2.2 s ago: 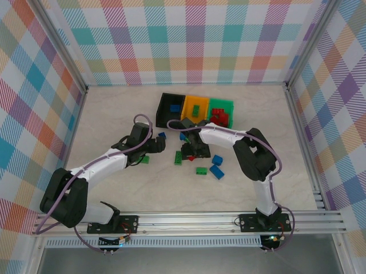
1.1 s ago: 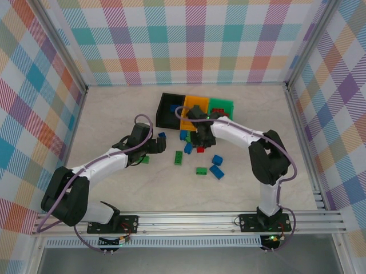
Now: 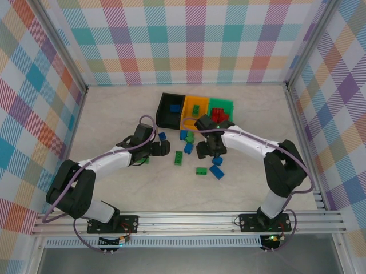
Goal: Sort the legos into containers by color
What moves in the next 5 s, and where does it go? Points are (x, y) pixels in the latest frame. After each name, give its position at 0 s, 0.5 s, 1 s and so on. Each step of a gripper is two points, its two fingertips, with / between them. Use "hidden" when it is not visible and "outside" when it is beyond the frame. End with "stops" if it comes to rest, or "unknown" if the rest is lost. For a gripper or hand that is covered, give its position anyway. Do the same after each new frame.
square blue lego brick: (217, 160) (216, 160) hidden hidden hidden (172, 111) (172, 111) (172, 111) hidden (172, 111) (171, 110)
long blue lego brick: (217, 172) (217, 172) (217, 172) (217, 172) (217, 172) (217, 172) (217, 172) hidden (213, 158) hidden (214, 154)
blue lego brick: (188, 148) (188, 148) (188, 148) (188, 148) (188, 148) hidden hidden hidden hidden (170, 113) (169, 118)
robot's left gripper: (151, 147)/(166, 146) (153, 148)/(168, 148) (152, 147)/(167, 147) (152, 146)/(167, 146) (168, 146)/(182, 150) (182, 145)/(194, 150) (187, 148)/(194, 151) (187, 134)/(192, 136) (168, 105)/(174, 105) (167, 106)/(175, 106) (154, 121)/(167, 121)
robot's right gripper: (203, 154)/(216, 151) (211, 162)/(221, 161) (198, 142)/(206, 141) (168, 107)/(178, 106) (176, 117)/(188, 116) (213, 152)/(226, 151) (212, 172)/(225, 171) (210, 171)/(222, 170) (212, 165)/(225, 163) (208, 159)/(221, 156) (210, 158)/(216, 156)

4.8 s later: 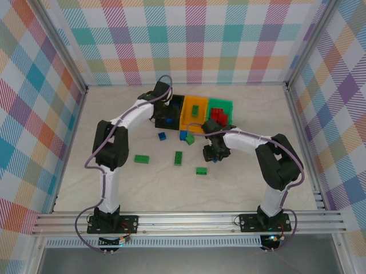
yellow bin: (194, 114) (194, 114) (194, 114) (194, 114) (194, 114) (194, 114) (194, 114) (194, 113) (194, 113) (191, 112) (187, 110)
green bin: (218, 117) (218, 117) (218, 117) (218, 117) (218, 117) (218, 117) (218, 117) (218, 117) (218, 117) (216, 116) (212, 112)
red lego brick: (220, 115) (220, 115) hidden hidden hidden hidden hidden (220, 115) (220, 115) (217, 114) (213, 111)
long blue lego brick: (215, 156) (212, 151) hidden (175, 117) (175, 117) (175, 117) (175, 117) (175, 117) (175, 116) (172, 116) (169, 115)
robot's left gripper: (163, 114)/(175, 115) (132, 132)/(146, 130) (106, 154)/(120, 147) (104, 162)/(119, 154) (110, 164)/(123, 157) (122, 153)/(127, 151) (129, 117)/(134, 114) (151, 102)/(156, 100) (168, 109)/(174, 107) (161, 115)/(174, 111) (148, 113)/(163, 109)
robot's right gripper: (209, 158)/(218, 156) (202, 145)/(208, 144) (175, 115)/(181, 115) (169, 114)/(179, 114) (177, 120)/(189, 118) (184, 131)/(195, 129) (176, 138)/(187, 136) (174, 133)/(185, 131) (180, 137)/(191, 134) (178, 137)/(188, 135) (182, 137)/(187, 136)

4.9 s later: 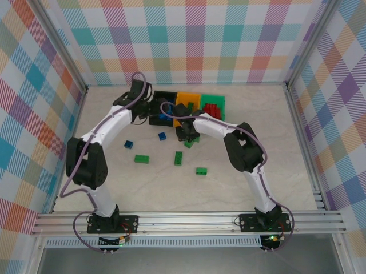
robot's left gripper: (151, 112)/(166, 108) (129, 131)/(143, 124) (125, 141)/(138, 133) (126, 146)/(139, 139) (127, 146)/(137, 140) (132, 140)/(136, 137) (129, 120)/(133, 117) (145, 108)/(150, 105) (154, 110)/(165, 105) (133, 124)/(147, 118) (127, 150)/(145, 143)
robot's right gripper: (182, 138)/(187, 137) (169, 113)/(174, 112) (156, 108)/(167, 106) (154, 129)/(165, 124) (156, 133)/(166, 129) (158, 137)/(167, 133) (160, 137)/(164, 136) (176, 147)/(181, 145) (177, 141)/(182, 140) (160, 110)/(165, 109) (152, 104)/(163, 102)

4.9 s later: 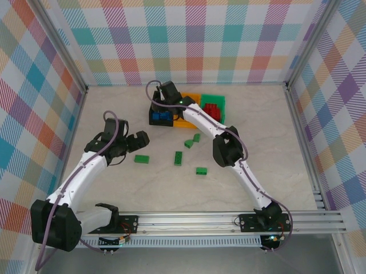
long green lego brick: (142, 159) (142, 159) (141, 160) (139, 160) hidden hidden hidden (182, 115) (182, 115) (182, 115) hidden
long green lego brick: (178, 158) (178, 158) hidden hidden (178, 159) (182, 160) hidden hidden hidden (189, 116) (189, 116)
robot's left gripper: (127, 147)/(145, 139) (130, 162)/(148, 155) (131, 164)/(149, 160) (132, 164)/(147, 161) (135, 158)/(148, 156) (134, 143)/(147, 140) (161, 120)/(173, 118) (179, 110)/(194, 108) (166, 124)/(182, 121) (162, 135)/(177, 132) (171, 141)/(186, 139)
robot's right gripper: (155, 105)/(163, 103) (154, 111)/(165, 107) (163, 124)/(174, 120) (177, 163)/(188, 159) (171, 158)/(183, 155) (176, 157)/(181, 156) (191, 158)/(197, 157) (202, 157)/(207, 157) (200, 133)/(206, 134) (183, 106)/(193, 107) (192, 121)/(203, 122)

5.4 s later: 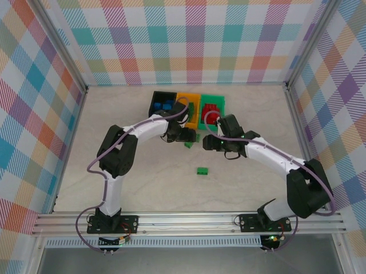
green lego brick: (202, 171) (202, 171) hidden hidden hidden hidden hidden hidden (186, 115) stops
small green lego brick: (189, 144) (188, 144) hidden hidden hidden hidden (190, 136) stops
robot's left gripper: (178, 140)/(192, 141) (181, 144)/(193, 145) (184, 145)/(192, 147) (178, 145)/(184, 146) (172, 136)/(178, 137) (182, 116)/(189, 116) (177, 120)/(187, 120) (161, 136)/(172, 135) (158, 138)/(170, 137) (166, 136)/(177, 135) (164, 137)/(176, 136)
robot's right gripper: (205, 144)/(217, 144) (212, 158)/(223, 158) (202, 177)/(213, 174) (197, 175)/(210, 172) (198, 171)/(206, 170) (205, 167)/(214, 166) (208, 166)/(217, 166) (190, 119)/(198, 119) (183, 115)/(196, 115) (195, 136)/(207, 136) (194, 139)/(203, 139)

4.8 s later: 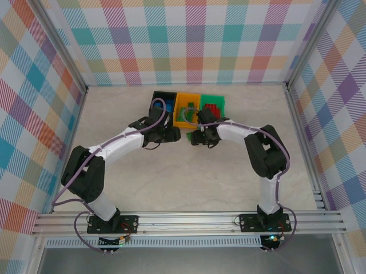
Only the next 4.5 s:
small green lego brick: (190, 136) (189, 136) (189, 136) (188, 137) (186, 136) (185, 128) (183, 120) stops
robot's left gripper: (166, 136)/(177, 135) (164, 137)/(176, 136) (177, 135)/(191, 135) (183, 135)/(194, 135) (179, 142)/(186, 142) (174, 139)/(181, 139) (179, 117)/(187, 116) (180, 101)/(191, 100) (159, 113)/(175, 111) (114, 133)/(133, 124)
robot's right gripper: (194, 142)/(206, 141) (196, 138)/(201, 138) (202, 132)/(207, 131) (210, 136)/(216, 136) (201, 124)/(207, 124) (185, 104)/(197, 105) (199, 119)/(211, 119) (216, 140)/(229, 140) (231, 138)/(251, 139) (252, 136)/(273, 140)

